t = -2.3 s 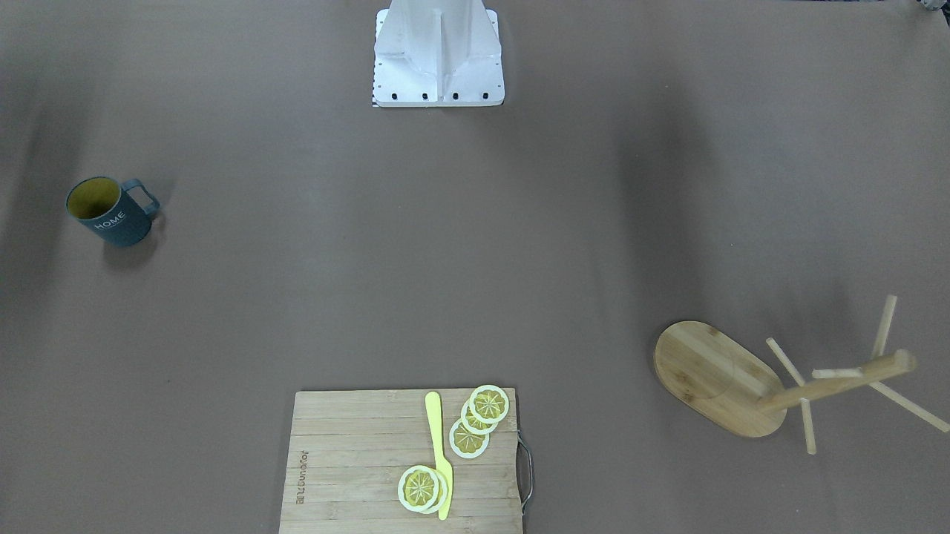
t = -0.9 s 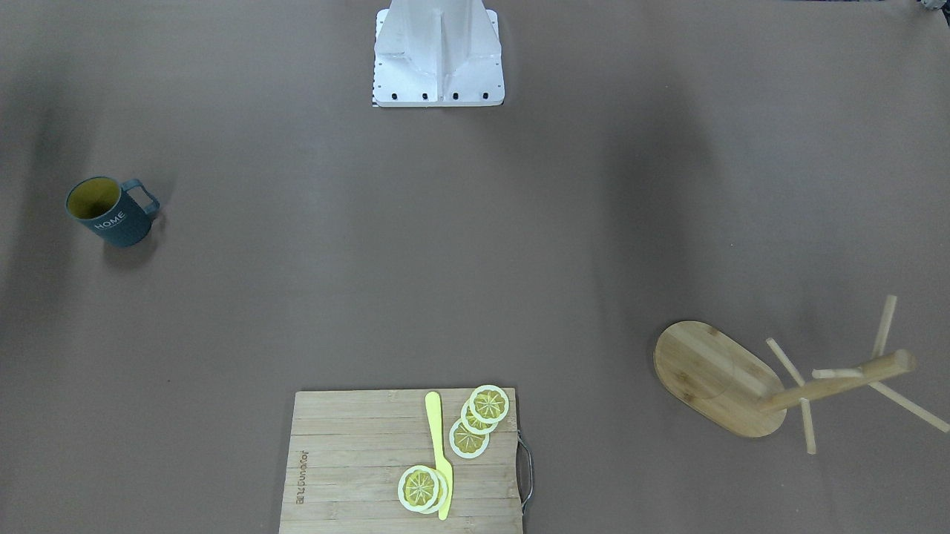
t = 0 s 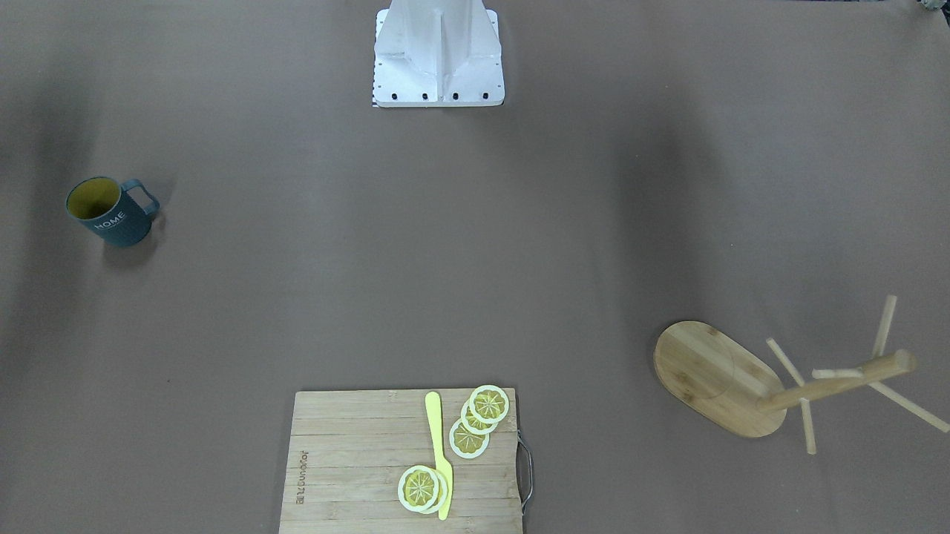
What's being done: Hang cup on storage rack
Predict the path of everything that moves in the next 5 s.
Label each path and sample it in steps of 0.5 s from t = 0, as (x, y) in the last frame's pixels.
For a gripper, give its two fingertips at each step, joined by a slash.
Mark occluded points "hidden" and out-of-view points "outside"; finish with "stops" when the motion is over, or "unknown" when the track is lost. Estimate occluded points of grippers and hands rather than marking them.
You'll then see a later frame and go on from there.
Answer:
blue mug with yellow interior: (113, 212) (113, 212) (113, 212) (113, 212) (114, 216) (119, 233) (156, 246) (259, 248) (356, 250) (417, 244) (434, 242)
robot's right gripper: outside outside (67, 204)/(5, 216) (93, 206)/(40, 216) (84, 213)/(65, 216) (65, 226)/(62, 226) (114, 246)/(112, 246) (232, 259)/(230, 258) (332, 232)/(331, 231) (399, 226)/(397, 225) (435, 214)/(433, 213)

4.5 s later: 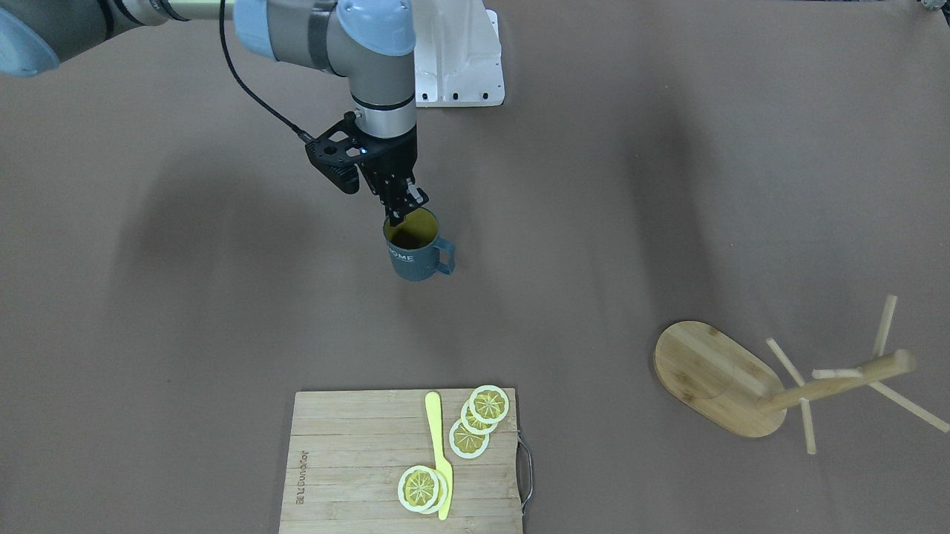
blue mug with yellow interior: (416, 245) (432, 242) (449, 239) (460, 237) (460, 237) (460, 236) (460, 236) (460, 236) (457, 235) (450, 232) (447, 231)
robot's left gripper: outside outside outside outside outside/(919, 182) (843, 239)/(787, 212) (684, 266)/(635, 238) (584, 293)/(538, 266) (552, 285)/(509, 256) (527, 263)/(488, 233) (525, 260)/(487, 230)
robot's right gripper: (394, 227)/(393, 225) (433, 214)/(431, 212) (446, 222)/(438, 216) (416, 242)/(376, 222) (265, 278)/(202, 266) (103, 288)/(34, 286) outside outside stops

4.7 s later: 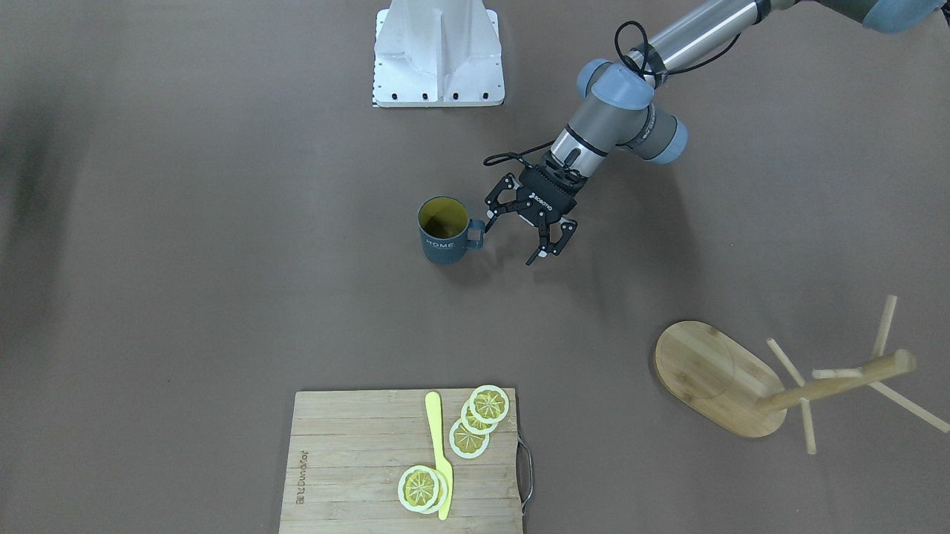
blue mug with yellow interior: (447, 231) (447, 231) (447, 231) (447, 231) (446, 231) (447, 230) (450, 225) (454, 221) (482, 229) (543, 252) (603, 276)
robot's left gripper: (525, 261)/(487, 232) (526, 259)/(487, 229) (512, 246)/(475, 216) (497, 242)/(468, 217) (492, 245)/(473, 230) (485, 246)/(471, 235) (481, 245)/(476, 241) (480, 241)/(478, 240) (496, 255)/(494, 253) (553, 279)/(552, 278) (591, 272)/(591, 272)

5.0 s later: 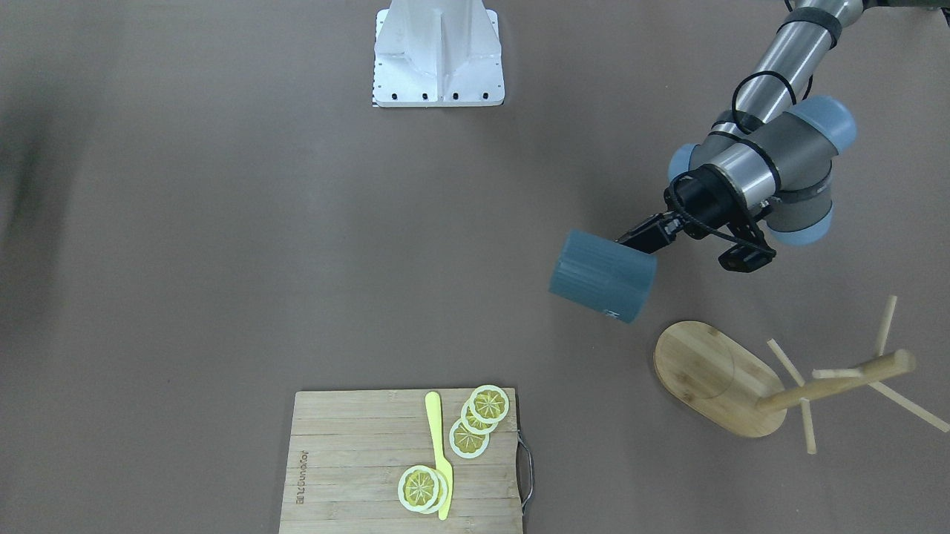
blue mug with yellow interior: (603, 276) (674, 311) (746, 345) (799, 371) (810, 376) (817, 382) (818, 388) stops
robot's left gripper: (590, 272)/(590, 272) (665, 304)/(668, 305) (716, 332)/(720, 334) (738, 351)/(742, 352) (751, 362)/(755, 363) (759, 357)/(762, 359) (736, 340)/(784, 355) (713, 310)/(786, 330) (704, 256)/(779, 264) (691, 219)/(724, 186) (749, 238)/(725, 192)

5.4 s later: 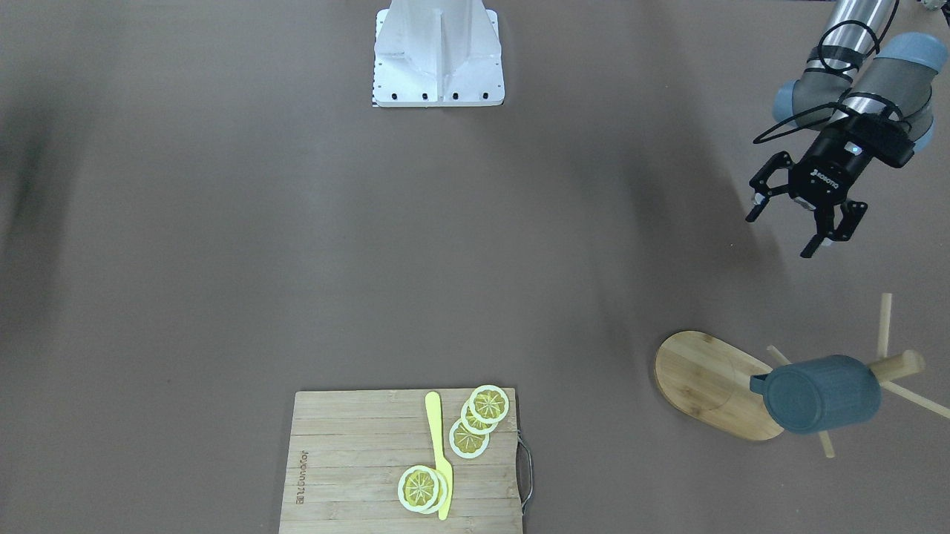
robot's left gripper: (805, 257)/(753, 224) (949, 259)/(872, 244) outside outside outside outside/(941, 166) outside/(927, 168) outside/(937, 164) stops

